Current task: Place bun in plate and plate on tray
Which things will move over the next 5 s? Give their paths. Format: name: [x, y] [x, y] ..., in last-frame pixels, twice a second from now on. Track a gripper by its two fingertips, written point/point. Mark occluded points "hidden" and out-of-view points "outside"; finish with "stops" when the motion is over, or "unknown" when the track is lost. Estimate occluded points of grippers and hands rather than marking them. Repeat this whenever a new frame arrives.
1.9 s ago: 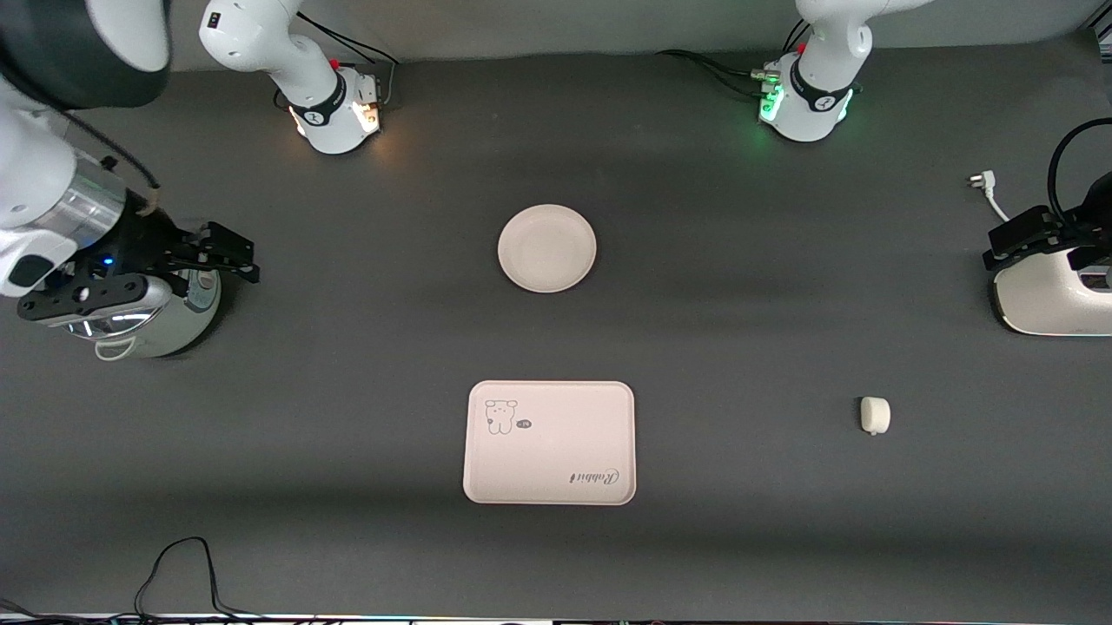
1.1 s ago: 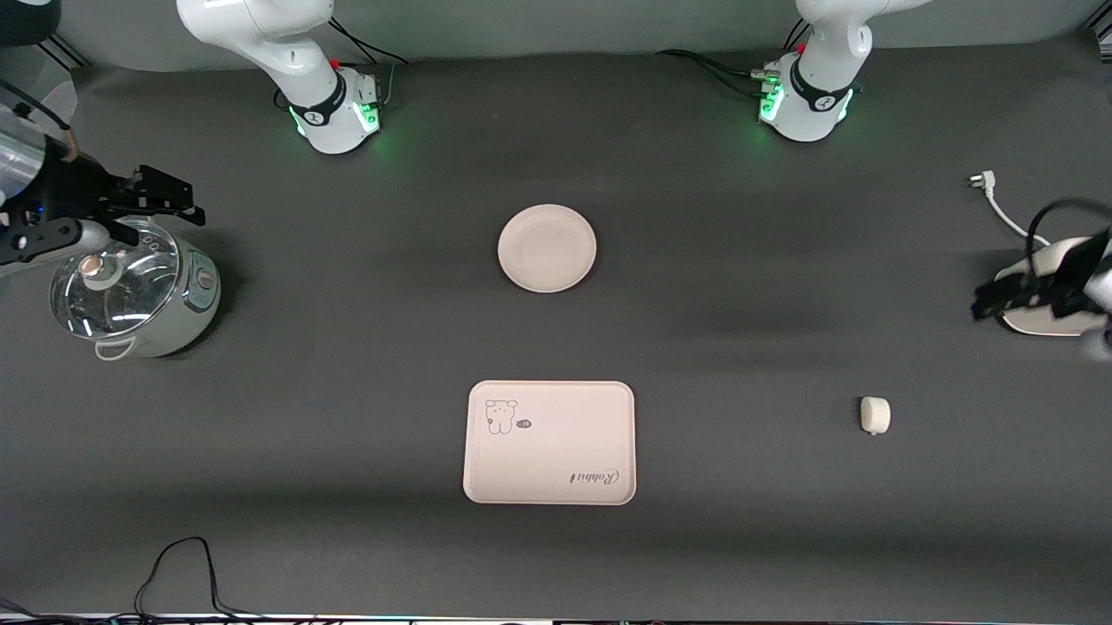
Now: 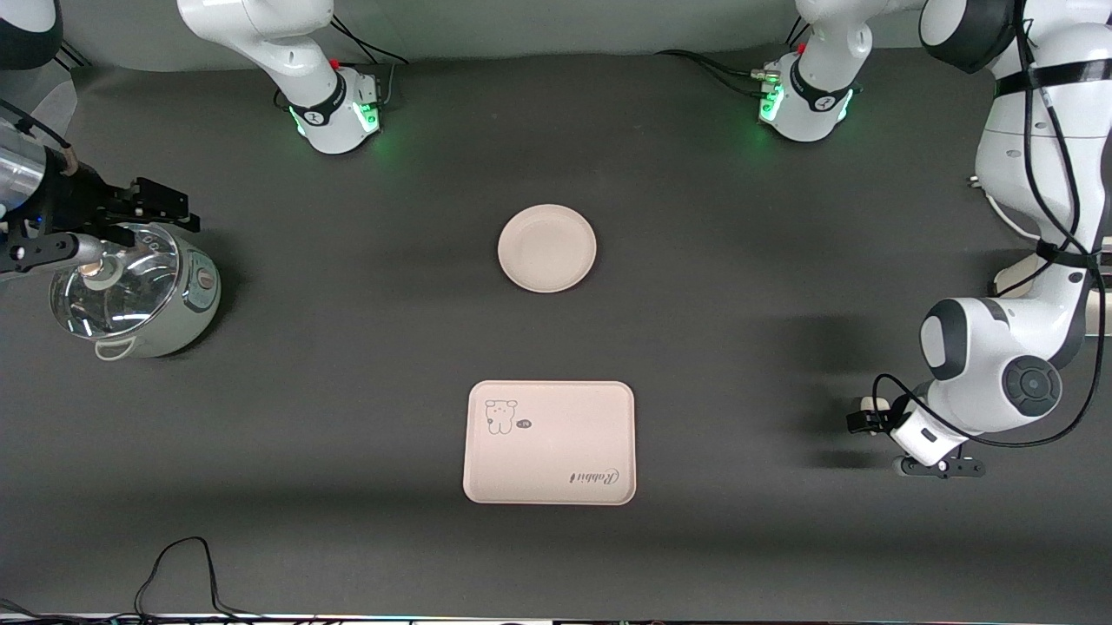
small white bun: [876, 415] [869, 408] [838, 362] hidden hidden hidden hidden hidden hidden [547, 257] [547, 257]
robot's left gripper: [853, 428]/[899, 429] [860, 420]/[869, 420] [839, 378]/[846, 379] [659, 271]/[666, 271] [561, 270]/[567, 270] [539, 267]/[544, 266] [535, 261]/[544, 260] [527, 264]/[560, 259] [529, 270]/[573, 262] [583, 293]/[637, 284] [749, 355]/[816, 349]
robot's right gripper: [137, 239]/[196, 226] [112, 235]/[172, 226] [91, 238]/[153, 229] [138, 257]/[193, 248] [251, 303]/[298, 302] [324, 335]/[369, 339] [353, 326]/[398, 329] [381, 310]/[424, 313] [407, 295]/[448, 297] [444, 279]/[484, 279] [469, 265]/[508, 264]

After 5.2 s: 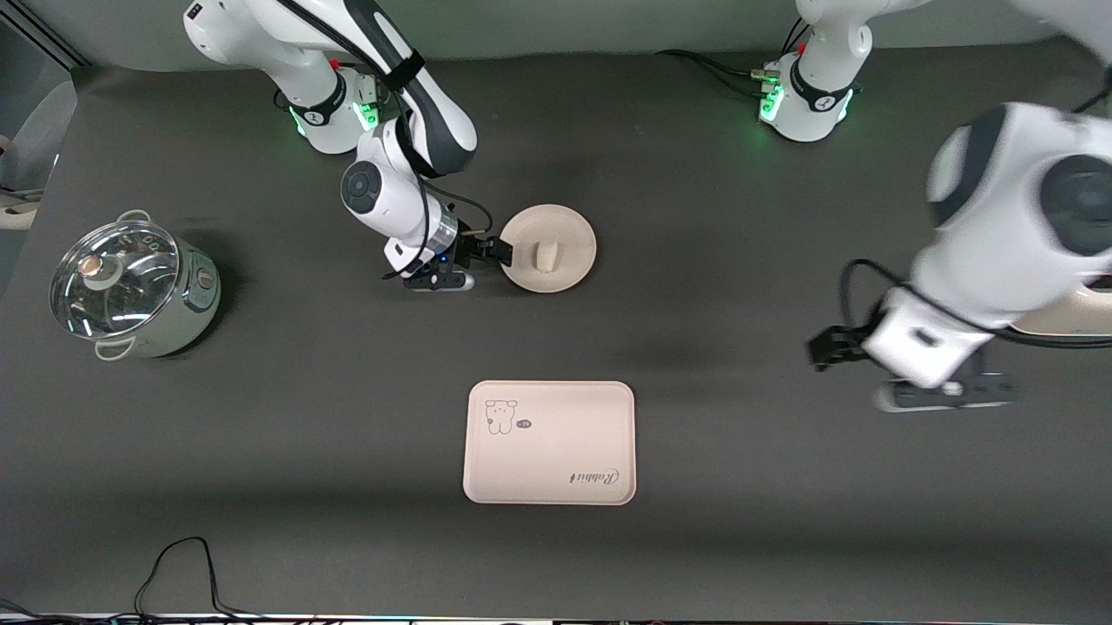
small white bun: [547, 257] [547, 257] [547, 257] [549, 259] [550, 270] [548, 288] [546, 300] [542, 310] [525, 382] [529, 445] [539, 458]
round beige plate: [547, 248] [547, 248] [547, 248] [549, 250] [553, 261] [550, 278] [545, 288] [541, 295] [525, 362] [527, 424] [537, 437]
robot's left gripper: [818, 364]/[886, 359] [888, 347]/[960, 338] [980, 322]/[1060, 312] [943, 295]/[1018, 293] [940, 291]/[1015, 289] [951, 295]/[1028, 293] [953, 301]/[1030, 299] [949, 300]/[1026, 299] stops
robot's right gripper: [468, 264]/[507, 263] [485, 254]/[521, 250] [489, 255]/[519, 251] [508, 252]/[512, 252] [509, 258]/[512, 258] [498, 280]/[501, 280] [506, 279]/[509, 279] [485, 293]/[488, 293] [464, 358]/[468, 358] [472, 417]/[475, 418] [503, 426]/[506, 427]

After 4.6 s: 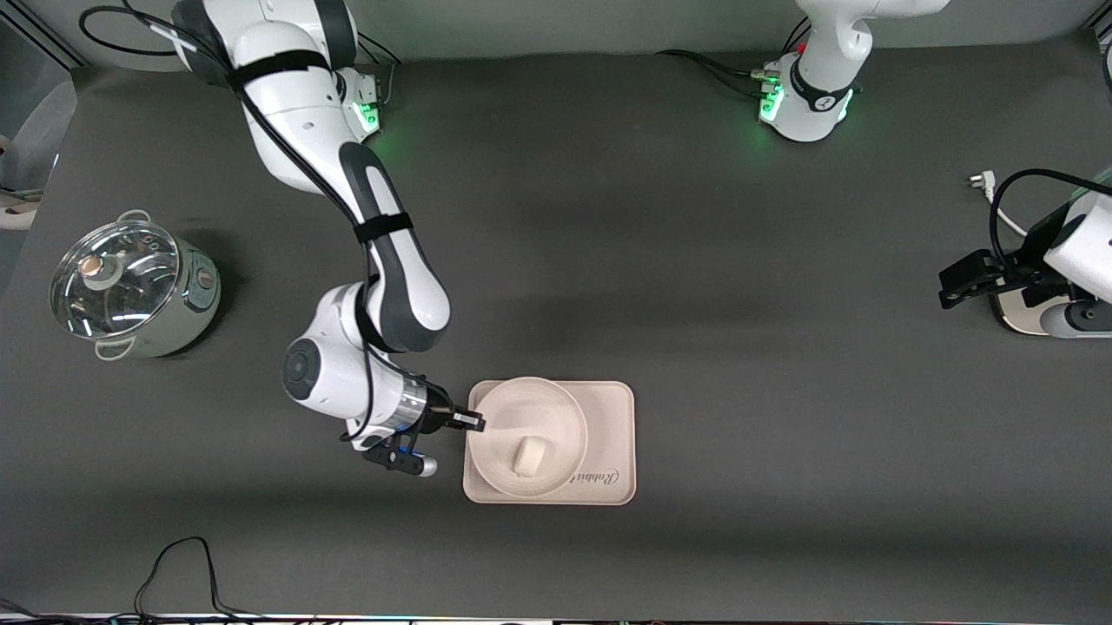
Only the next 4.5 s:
small white bun: [530, 457] [541, 458] [553, 459] stops
round beige plate: [528, 436] [540, 437] [551, 438] stops
robot's right gripper: [477, 424]/[480, 425] [506, 427]/[509, 428] [498, 427]/[515, 431] [445, 405]/[489, 410] [339, 334]/[394, 329] [258, 270]/[320, 262] [206, 266]/[269, 263] [155, 258]/[222, 252] [171, 258]/[231, 249] [135, 259]/[200, 252]

